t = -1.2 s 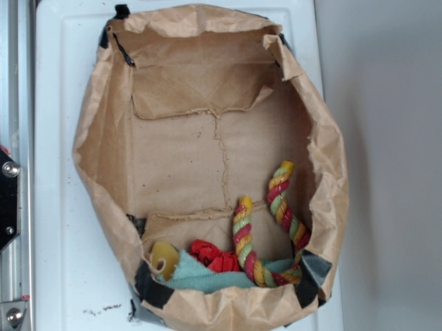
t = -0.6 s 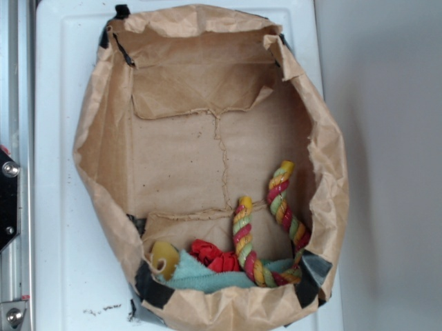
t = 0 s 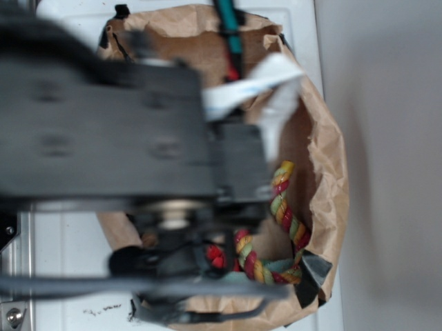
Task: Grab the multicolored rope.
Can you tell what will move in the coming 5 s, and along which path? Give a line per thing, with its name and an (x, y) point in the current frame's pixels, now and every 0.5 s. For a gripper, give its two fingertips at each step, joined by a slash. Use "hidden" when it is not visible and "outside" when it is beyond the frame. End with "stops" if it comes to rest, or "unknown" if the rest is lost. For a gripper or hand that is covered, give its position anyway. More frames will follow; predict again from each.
robot's right gripper: (205, 168)/(202, 253) (271, 170)/(268, 245) (272, 170)/(268, 245) (272, 166)/(261, 235) (252, 139)/(212, 190) (287, 166)/(235, 209) (297, 194)/(245, 240) (294, 197)/(247, 245) (298, 199)/(251, 247) (335, 214)/(276, 251) (335, 214)/(277, 246)

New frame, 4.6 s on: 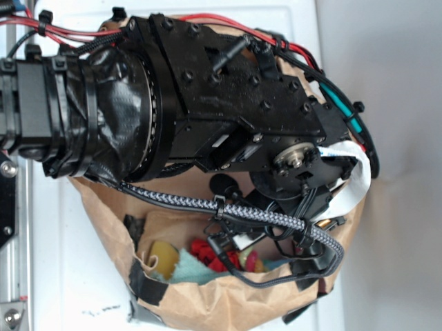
multicolored twisted rope: (272, 233) (272, 233) (275, 232) (276, 231) (278, 231) (283, 230) (286, 230) (287, 209) (281, 162) (258, 146) (242, 155)
robot's right gripper: (338, 217)/(278, 252) (333, 209)/(276, 241) (328, 206)/(275, 237) (328, 211)/(275, 239) (323, 214)/(278, 240) (314, 225)/(289, 239) (313, 227)/(291, 239) (310, 209)/(291, 227) (302, 118)/(298, 151) (281, 112)/(287, 150) (261, 153)/(264, 195)

